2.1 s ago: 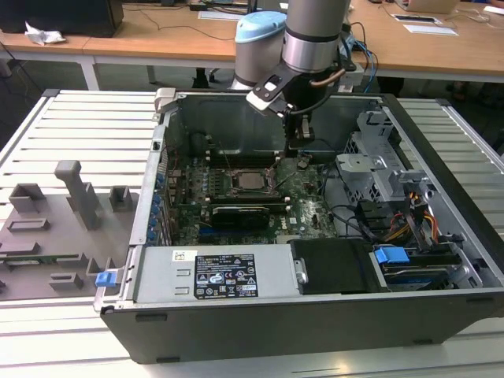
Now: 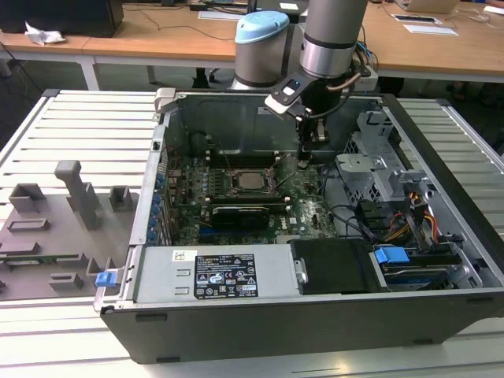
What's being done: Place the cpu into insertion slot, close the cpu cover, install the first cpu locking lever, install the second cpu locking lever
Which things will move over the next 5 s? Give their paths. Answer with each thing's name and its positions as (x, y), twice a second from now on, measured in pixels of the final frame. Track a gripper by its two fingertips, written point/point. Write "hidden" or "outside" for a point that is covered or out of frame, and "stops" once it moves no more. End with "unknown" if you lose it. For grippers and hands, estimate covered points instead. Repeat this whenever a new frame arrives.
metal CPU socket cover: (272, 171) (272, 171) (272, 171) (271, 171) (269, 172) (264, 174) (260, 176) (256, 178) (252, 180) stops
metal CPU locking lever: (285, 180) (284, 180) (282, 179) (279, 178) (275, 178) (270, 180) (265, 181) (259, 183) (254, 184) stops
gripper: (303, 160)/(303, 159) (299, 162)/(299, 162) (293, 162)/(293, 162) (289, 162)/(289, 162) (283, 163)/(282, 163) (274, 164)/(274, 163) (270, 164)/(270, 164) (260, 164)/(260, 164) (254, 164)/(254, 164) (254, 157)/(254, 157) (255, 152)/(255, 152)

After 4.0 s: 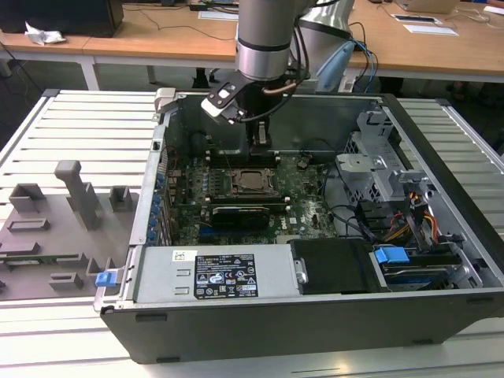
gripper: (254, 164)/(254, 164) (254, 157)/(254, 157) (255, 152)/(255, 152) stops

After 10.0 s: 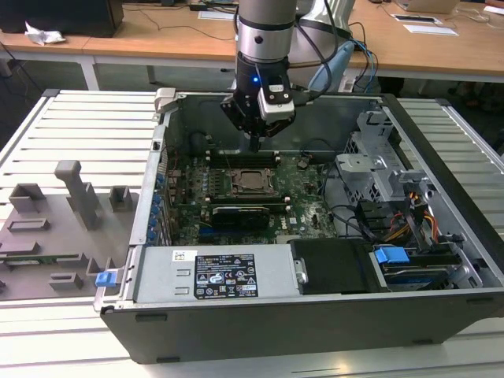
gripper: (255, 151)/(255, 151) (255, 151)/(255, 151) (255, 151)/(255, 151) (255, 151)/(255, 151) (255, 151)/(255, 151) (253, 151)/(253, 151) (249, 151)/(249, 151) (245, 152)/(245, 152) (241, 152)/(241, 152) (235, 153)/(235, 153) (227, 154)/(227, 154)

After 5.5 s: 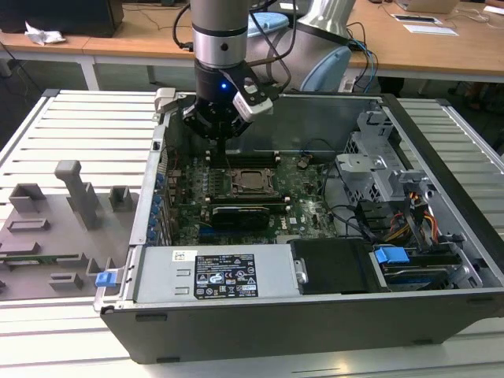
metal CPU locking lever: (226, 158) (226, 158) (226, 158) (230, 157) (238, 159) (247, 162) stops
gripper: (222, 155)/(222, 155) (219, 155)/(219, 155) (216, 154)/(216, 155) (218, 153)/(218, 153) (232, 152)/(231, 152) (241, 152)/(241, 152) (242, 152)/(241, 152) (244, 155)/(244, 155) (247, 159)/(247, 159) (251, 159)/(250, 159) (254, 160)/(254, 160)

